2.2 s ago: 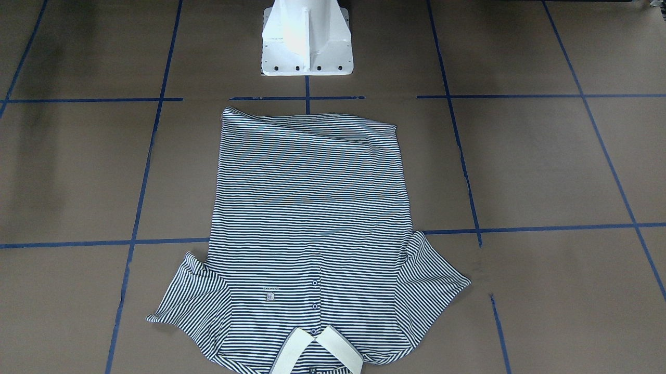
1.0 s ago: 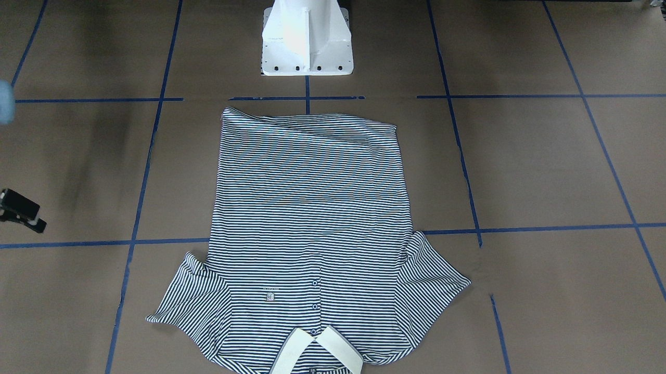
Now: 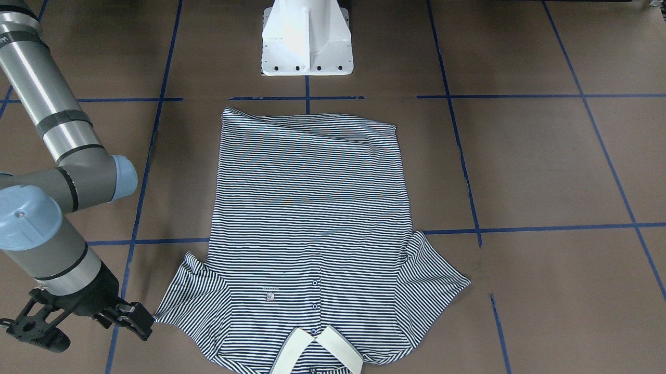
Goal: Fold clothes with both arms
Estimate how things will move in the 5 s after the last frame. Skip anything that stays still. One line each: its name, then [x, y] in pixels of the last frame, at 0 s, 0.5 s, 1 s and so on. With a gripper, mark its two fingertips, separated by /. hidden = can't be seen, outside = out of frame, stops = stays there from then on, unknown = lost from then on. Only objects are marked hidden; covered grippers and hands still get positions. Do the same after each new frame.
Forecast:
robot's right gripper: [148, 335]/[112, 325] [160, 333]/[131, 321] [159, 327]/[135, 317] [153, 323]/[147, 320] [154, 320]/[154, 320] [158, 316]/[147, 312] [170, 312]/[137, 315] [173, 309]/[142, 319] [170, 316]/[146, 324] [163, 319]/[151, 323] [162, 321]/[162, 321]

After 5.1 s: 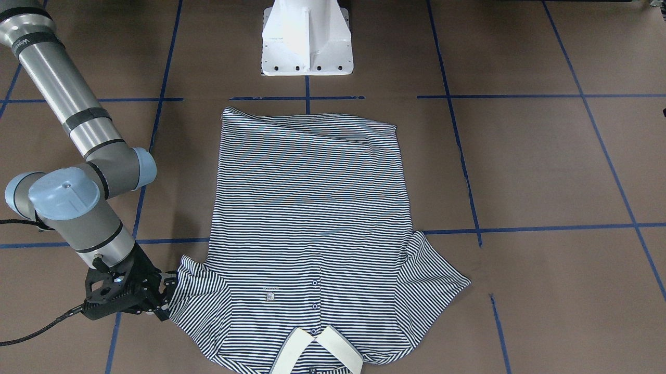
robot's left gripper: outside outside outside outside outside outside/[656, 189] [561, 241]/[523, 230] [496, 278]/[463, 270] [482, 287]/[455, 279] [472, 291]/[453, 285] [449, 290]/[449, 290]
robot's right gripper: [166, 318]/[166, 318] [223, 273]/[222, 273] [268, 290]/[267, 290] [280, 295]/[269, 297] [281, 298]/[241, 303] [233, 260]/[188, 269] [167, 223]/[125, 233] [131, 213]/[91, 222] [127, 206]/[87, 215] stops

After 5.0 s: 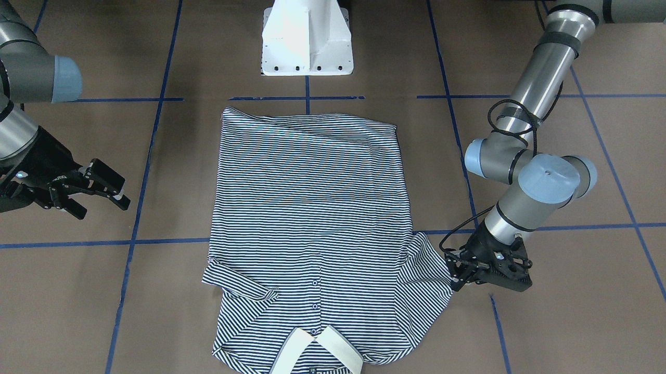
robot's left gripper: [452, 290]/[452, 290] [385, 279]/[385, 279] [361, 292]/[361, 292] [375, 270]/[353, 266] [400, 230]/[369, 220] [404, 229]/[374, 220] [406, 229]/[375, 220] [407, 231]/[377, 222] [408, 231]/[378, 223] [408, 231]/[378, 223] [417, 196]/[390, 189]
robot's right gripper: [127, 207]/[87, 216] [126, 208]/[86, 217] [127, 212]/[86, 220] [165, 205]/[128, 208] [235, 148]/[205, 143] [243, 114]/[221, 105] [238, 112]/[219, 104] [236, 115]/[220, 107] [233, 119]/[220, 113] [228, 117]/[226, 116] [231, 110]/[231, 110]

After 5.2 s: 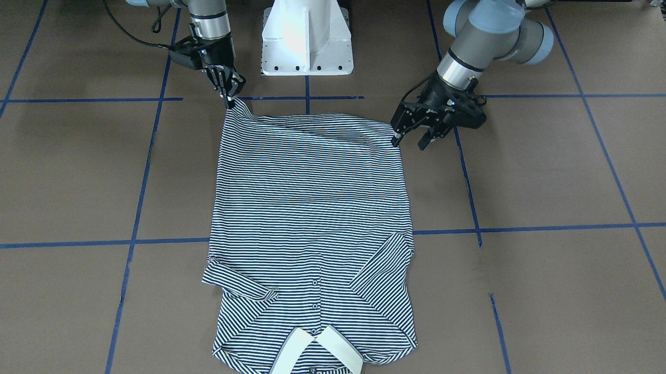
striped polo shirt with white collar: [311, 243] [311, 243] [311, 243] [311, 243] [311, 243] [311, 239] [311, 227] [311, 226] [312, 243] [313, 256] [317, 261]
robot's left gripper: [418, 153]/[392, 149] [404, 117]/[381, 117] [400, 121]/[377, 122] [397, 126]/[375, 127] [396, 129]/[377, 130] [388, 131]/[383, 131] [385, 108]/[384, 108] [385, 82]/[384, 82] [380, 105]/[379, 105] [407, 196]/[406, 196] [418, 255]/[417, 255]
robot's right gripper: [231, 108]/[231, 107] [231, 108]/[230, 108] [230, 109]/[230, 109] [230, 109]/[229, 109] [230, 109]/[229, 109] [230, 109]/[229, 109] [221, 106]/[221, 106] [209, 82]/[209, 82] [212, 106]/[211, 106] [206, 204]/[205, 204] [203, 297]/[203, 297]

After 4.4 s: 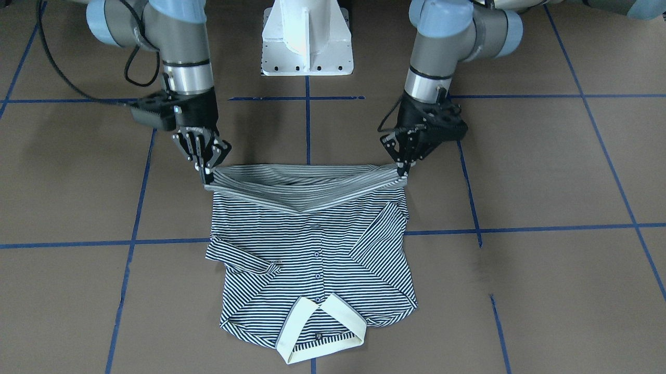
striped polo shirt with white collar: [312, 256] [316, 260] [320, 265] [323, 268] [323, 269] [323, 269] [323, 269] [323, 269] [323, 269] [319, 265] [302, 244]
robot's left gripper: [402, 178]/[401, 178] [417, 248]/[416, 248] [422, 274]/[421, 274] [431, 283]/[430, 283] [438, 285]/[429, 286] [454, 288]/[432, 292] [457, 284]/[435, 287] stops
robot's right gripper: [209, 184]/[208, 183] [204, 286]/[204, 286] [205, 313]/[204, 313] [213, 318]/[210, 316] [222, 319]/[210, 312] [232, 273]/[211, 263] [234, 217]/[212, 207] [228, 213]/[208, 204] [227, 214]/[211, 205] [222, 210]/[221, 209] [216, 182]/[215, 181]

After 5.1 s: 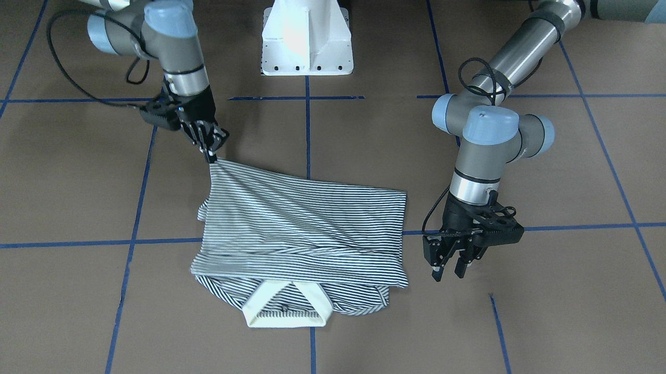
striped polo shirt with white collar: [299, 240] [267, 185] [247, 150] [247, 150] [247, 150] [250, 151] [253, 153] [256, 156] [280, 180] [308, 209] [310, 212]
robot's left gripper: [457, 279]/[436, 282] [432, 254]/[411, 254] [389, 189]/[370, 188] [365, 144]/[346, 145] [362, 145]/[344, 148] [359, 151]/[343, 154] [355, 153]/[346, 155] [360, 164]/[360, 164] [377, 237]/[377, 237] [372, 300]/[372, 300] [383, 290]/[361, 292]
robot's right gripper: [213, 162]/[213, 162] [204, 65]/[203, 65] [211, 43]/[199, 38] [206, 75]/[180, 62] [203, 86]/[177, 71] [203, 87]/[177, 72] [203, 89]/[177, 74] [207, 89]/[181, 74] [208, 93]/[183, 79] [209, 99]/[185, 86] [242, 124]/[214, 112]

